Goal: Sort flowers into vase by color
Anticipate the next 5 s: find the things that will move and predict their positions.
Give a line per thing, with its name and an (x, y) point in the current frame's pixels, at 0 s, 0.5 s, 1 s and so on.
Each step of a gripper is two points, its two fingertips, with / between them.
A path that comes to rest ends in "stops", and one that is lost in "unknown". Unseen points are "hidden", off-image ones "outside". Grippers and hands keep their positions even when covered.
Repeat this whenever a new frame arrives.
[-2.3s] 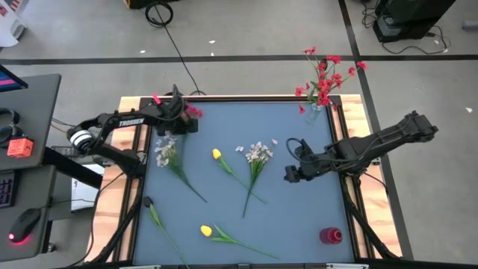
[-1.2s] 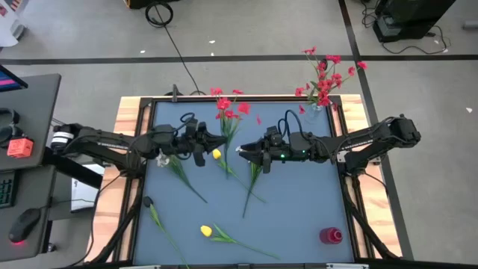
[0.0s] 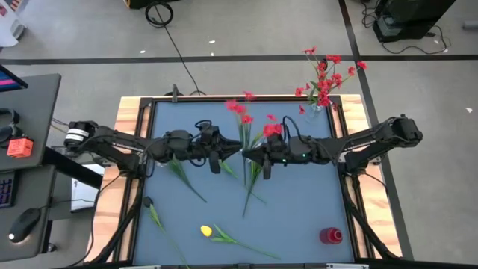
red flower bunch: (250, 131) (279, 121) (307, 111) (336, 102) (282, 151) (281, 155) (318, 129) (344, 100) (356, 92) (353, 88) (346, 84)
robot's left gripper: (242, 143)/(243, 146) (228, 130)/(230, 136) (226, 131)/(228, 136) (225, 132)/(228, 139) (226, 132)/(228, 139) (222, 143)/(223, 149) (220, 146)/(221, 151) (220, 144)/(221, 149) (220, 138)/(221, 143) stops
robot's right gripper: (243, 154)/(243, 153) (280, 135)/(281, 134) (317, 116)/(318, 116) (311, 119)/(312, 119) (274, 171)/(274, 170) (270, 174)/(270, 173) (298, 131)/(298, 130) (332, 104)/(333, 103) (347, 97)/(347, 97) (345, 91)/(346, 91) (336, 86)/(337, 86)

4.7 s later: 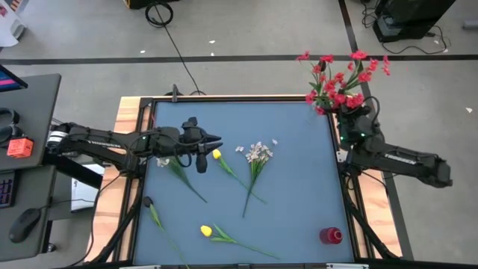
red flower bunch: (351, 87) (342, 82) (336, 84) (332, 85) (330, 86) (329, 86) (332, 87) stops
red flower bunch: (323, 84) (320, 82) (316, 82) (314, 82) (313, 81) (313, 80) (316, 81) stops
robot's left gripper: (221, 139)/(222, 144) (222, 140)/(224, 145) (223, 139)/(224, 144) (223, 138)/(224, 143) (223, 139)/(225, 143) (223, 139)/(225, 144) (223, 139)/(225, 144) (220, 144)/(222, 148) (217, 166)/(221, 167) (193, 207)/(198, 207) (163, 228)/(168, 230)
robot's right gripper: (340, 89)/(341, 89) (333, 86)/(333, 86) (328, 89)/(330, 88) (322, 95)/(326, 94) (318, 97)/(321, 96) (319, 101)/(324, 99) (321, 110)/(328, 108) (312, 122)/(317, 119) (302, 143)/(305, 139) (278, 165)/(280, 159) (269, 185)/(271, 180)

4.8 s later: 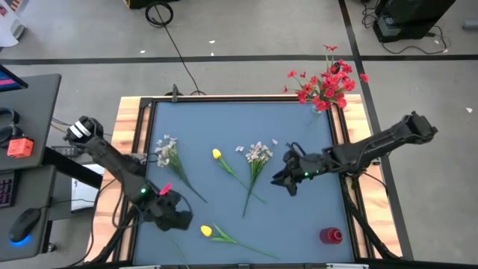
black tulip: (163, 228) (163, 228) (163, 228) (170, 221) (184, 217) (188, 221) (188, 220) (191, 215) (184, 217) (183, 202) (189, 182)
robot's left gripper: (176, 225)/(181, 227) (159, 226)/(165, 229) (148, 223)/(161, 228) (160, 213)/(172, 218) (179, 205)/(187, 209) (185, 219)/(193, 221) (183, 215)/(192, 216) (181, 211)/(189, 212) (185, 214)/(186, 214) (183, 196)/(183, 197) (189, 180)/(189, 180)
robot's right gripper: (271, 183)/(273, 178) (267, 182)/(269, 178) (265, 180)/(268, 177) (266, 182)/(269, 180) (268, 187)/(271, 184) (272, 189)/(275, 185) (275, 196)/(277, 191) (274, 193)/(277, 187) (260, 170)/(263, 165) (257, 169)/(260, 164) (253, 161)/(255, 158)

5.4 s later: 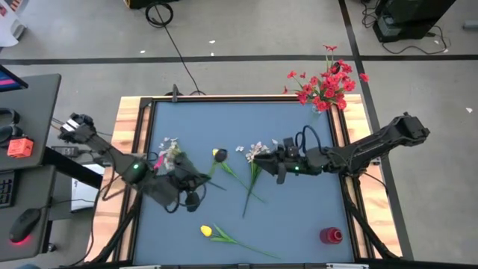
black tulip: (208, 176) (235, 170) (246, 160) (258, 150) (294, 133) (326, 115) (331, 107) (320, 111) (301, 131) (300, 140) (309, 142)
robot's left gripper: (209, 177)/(209, 177) (233, 176)/(233, 177) (240, 172)/(240, 173) (233, 155)/(235, 163) (223, 155)/(226, 163) (219, 158)/(223, 166) stops
robot's right gripper: (254, 161)/(254, 157) (239, 174)/(240, 165) (237, 168)/(237, 164) (246, 153)/(246, 153) (293, 133)/(293, 132) (324, 110)/(324, 109) (332, 97)/(333, 96) (316, 100)/(316, 100) (287, 131)/(287, 130) (296, 133)/(296, 132) (298, 140)/(299, 139)

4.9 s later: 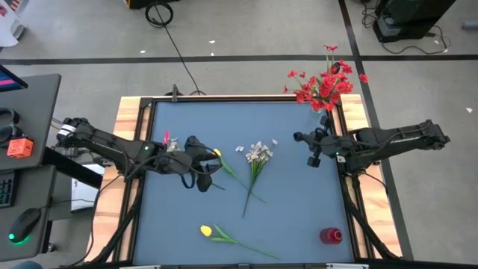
red flower bunch: (317, 82) (317, 82) (317, 82) (317, 82) (317, 82) (317, 82) (317, 82) (323, 81) (328, 80) (327, 79) (320, 79)
black tulip: (311, 141) (300, 146) (303, 132) (307, 117) (311, 103) (315, 101) (314, 100) (315, 99) (316, 96) (317, 93) (319, 92)
robot's left gripper: (218, 157)/(221, 165) (216, 160)/(220, 168) (222, 145)/(227, 151) (226, 128)/(232, 134) (227, 125)/(232, 131) (228, 128)/(233, 134) (227, 130)/(232, 137) stops
robot's right gripper: (301, 138)/(301, 137) (291, 140)/(292, 139) (291, 132)/(292, 132) (300, 108)/(301, 107) (304, 99)/(305, 99) (306, 94)/(307, 94) (308, 95)/(309, 94) (310, 95)/(311, 94) (309, 93)/(310, 93) stops

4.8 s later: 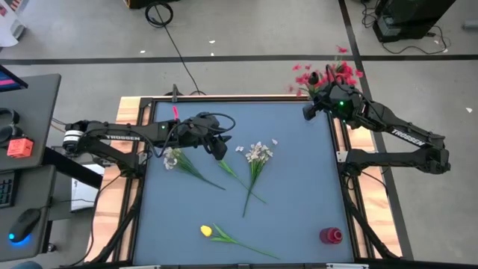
robot's left gripper: (226, 131)/(230, 137) (226, 131)/(230, 137) (226, 131)/(230, 137) (225, 131)/(230, 137) (225, 130)/(230, 136) (225, 130)/(230, 136) (225, 130)/(230, 136) (224, 131)/(230, 136) (219, 151)/(225, 155) (208, 166)/(214, 170) (206, 172)/(210, 179)
robot's right gripper: (310, 92)/(310, 91) (315, 87)/(315, 87) (312, 92)/(313, 92) (316, 88)/(316, 88) (316, 89)/(317, 89) (314, 91)/(319, 90) (317, 97)/(324, 95) (317, 104)/(322, 101) (295, 126)/(299, 122) (269, 154)/(276, 151) (254, 177)/(264, 176)

